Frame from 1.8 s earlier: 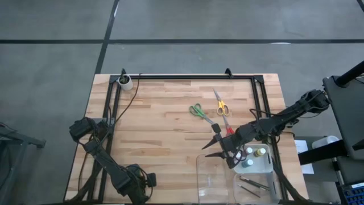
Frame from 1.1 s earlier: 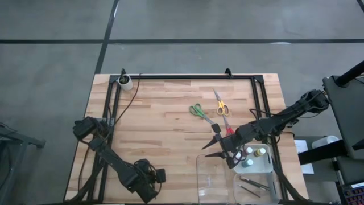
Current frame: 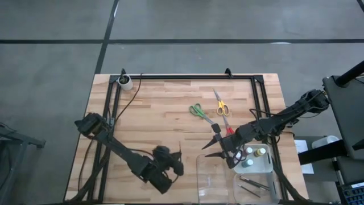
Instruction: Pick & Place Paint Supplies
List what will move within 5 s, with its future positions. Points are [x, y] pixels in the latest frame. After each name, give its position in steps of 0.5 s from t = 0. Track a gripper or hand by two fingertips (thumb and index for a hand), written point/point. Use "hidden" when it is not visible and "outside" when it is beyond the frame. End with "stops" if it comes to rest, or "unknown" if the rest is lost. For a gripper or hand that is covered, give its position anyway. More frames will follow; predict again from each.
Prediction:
paintbrush with gold bristles: [180, 157] [183, 155] [185, 153] [186, 151] [190, 150] [192, 150] [193, 149] stops
robot's left gripper: [181, 153]/[181, 153] [187, 149]/[187, 150] [186, 149]/[187, 150] [187, 148]/[187, 149] [189, 149]/[190, 150] [190, 149]/[191, 150] [192, 148]/[193, 149] stops
robot's right gripper: [205, 156]/[202, 150] [205, 156]/[202, 150] [205, 156]/[202, 150] [205, 156]/[202, 150] [205, 156]/[202, 150] [205, 156]/[202, 150] [205, 156]/[202, 150] [204, 154]/[202, 148] [202, 150]/[200, 144] [193, 150]/[191, 143] [187, 151]/[186, 145]

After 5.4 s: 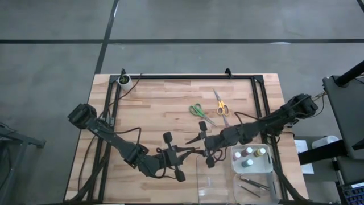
hand on the right: outside outside outside outside outside outside outside outside [23, 151]/[28, 153] [47, 61]/[53, 63] [92, 30]/[97, 34]

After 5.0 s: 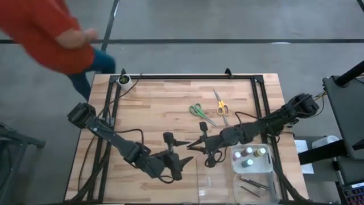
paintbrush with gold bristles: [191, 147] [199, 138] [211, 132] [216, 134] [221, 137] [224, 140] [237, 151] [251, 169] [254, 180] [255, 184] [255, 184]
hand on the right: [92, 30]/[97, 34] [131, 19]/[135, 23] outside [214, 8]/[212, 11] outside outside outside outside outside outside outside
robot's left gripper: [191, 142]/[193, 157] [186, 139]/[189, 154] [173, 129]/[175, 144] [169, 126]/[172, 141] stops
robot's right gripper: [187, 148]/[187, 148] [198, 140]/[197, 139] [209, 136]/[209, 135] [213, 140]/[213, 140] [222, 142]/[222, 141] [226, 147]/[226, 146] [241, 158]/[241, 157] [254, 175]/[255, 174] [264, 193]/[264, 192] stops

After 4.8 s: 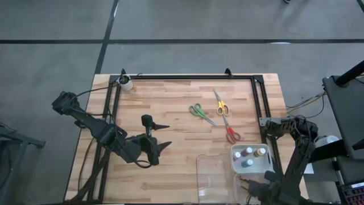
robot's right gripper: [263, 195]/[263, 194] [263, 194]/[264, 193] [263, 192]/[263, 191] [261, 194]/[262, 191] [260, 196]/[263, 189] [262, 197]/[265, 190] [262, 197]/[265, 190] [262, 197]/[264, 190] [263, 198]/[265, 191] [253, 188]/[254, 179] [249, 183]/[248, 173]

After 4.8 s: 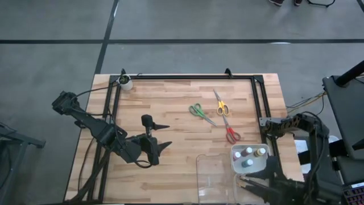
robot's right gripper: [246, 186]/[246, 176] [251, 176]/[250, 166] [250, 162]/[250, 151] [242, 165]/[241, 155] [233, 169]/[230, 160] [229, 161]/[227, 151] [230, 141]/[228, 132] [224, 110]/[226, 103] [223, 114]/[226, 108] [228, 119]/[232, 116] [231, 129]/[236, 127]

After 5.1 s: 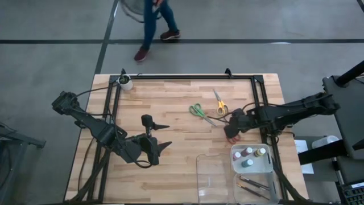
red scissors: [231, 132] [231, 132] [231, 132] [231, 132] [231, 131] [229, 129] [227, 127] [224, 126] [219, 130] [213, 135] [216, 161]
hand on the left: [155, 4]/[158, 6] [128, 19]/[131, 22] [93, 32]/[97, 35] [54, 50]/[59, 53] [21, 68]/[26, 71] outside outside outside outside outside outside
robot's right gripper: [230, 131]/[235, 129] [231, 139]/[237, 136] [230, 140]/[236, 137] [231, 140]/[236, 136] [230, 139]/[235, 136] [230, 138]/[232, 137] [230, 138]/[232, 137] [224, 132]/[226, 131] [219, 128]/[220, 126] [218, 143]/[218, 141] [223, 168]/[223, 165]

